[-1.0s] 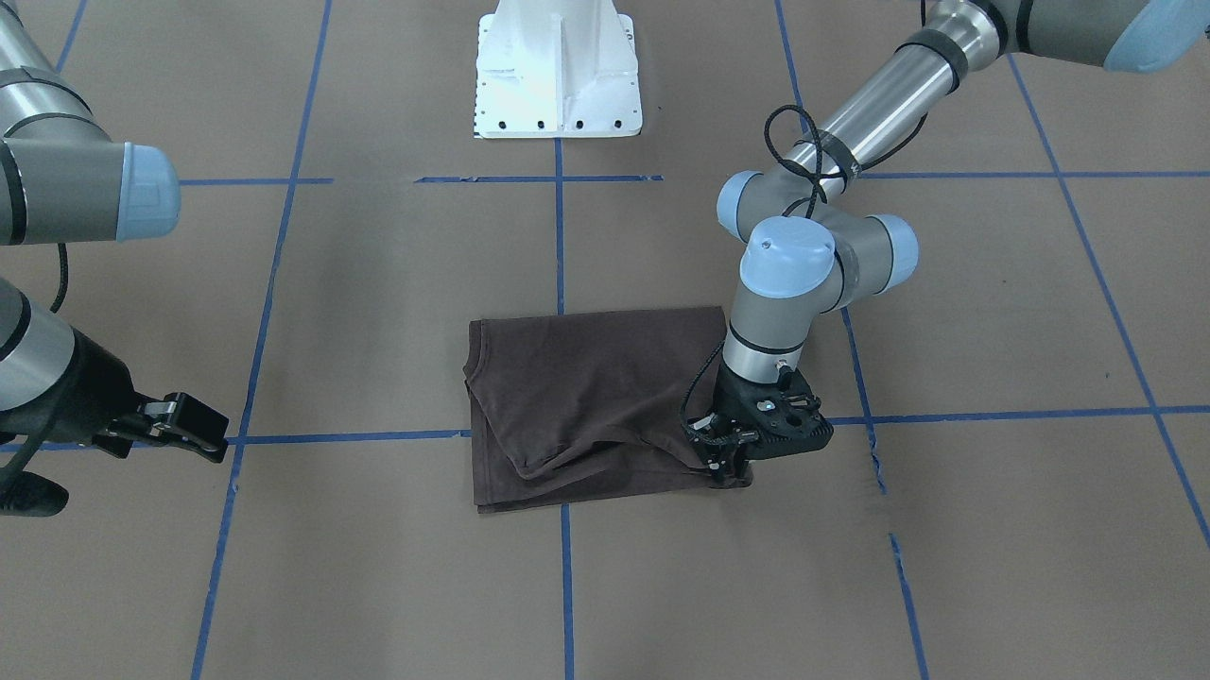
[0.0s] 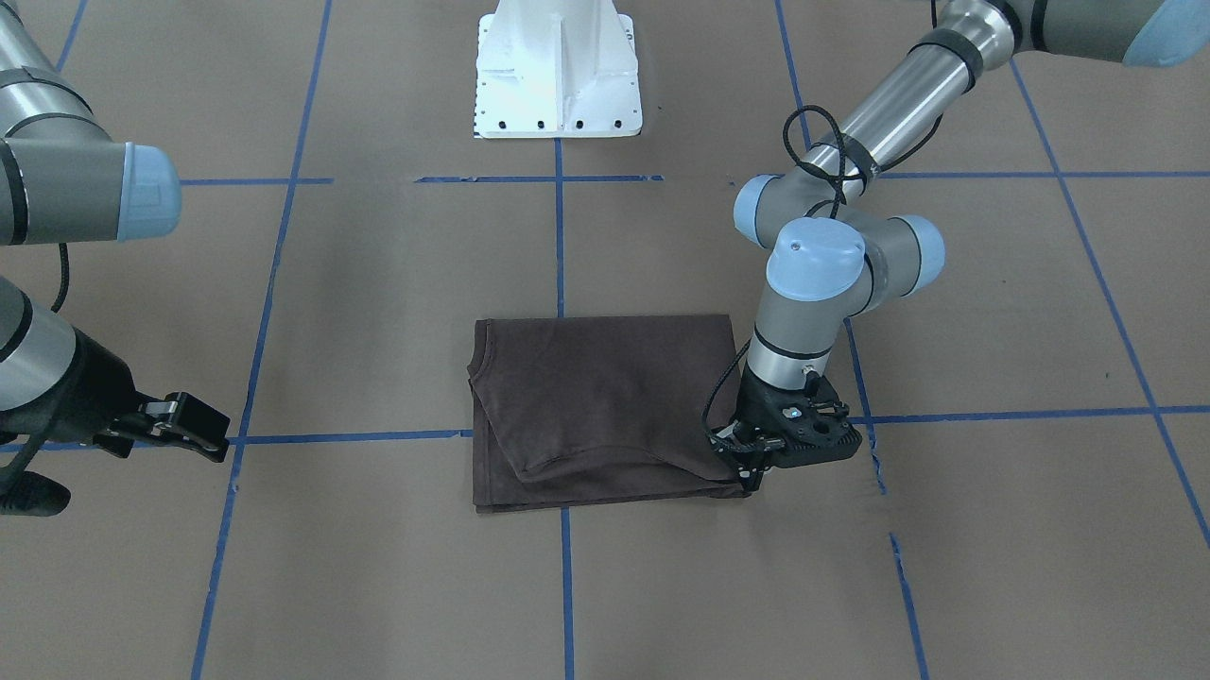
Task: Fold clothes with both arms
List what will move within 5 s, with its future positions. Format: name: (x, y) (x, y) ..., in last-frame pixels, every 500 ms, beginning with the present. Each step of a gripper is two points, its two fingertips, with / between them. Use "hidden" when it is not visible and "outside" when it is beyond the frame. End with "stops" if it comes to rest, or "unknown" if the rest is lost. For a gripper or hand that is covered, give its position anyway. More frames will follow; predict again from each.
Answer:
robot's left gripper: (747, 488)/(745, 488) (760, 491)/(748, 493) (862, 489)/(797, 488) (1165, 482)/(1065, 457) outside outside outside outside outside stops
robot's right gripper: (221, 452)/(134, 449) (216, 450)/(129, 447) (164, 421)/(77, 423) outside outside outside outside outside outside outside outside

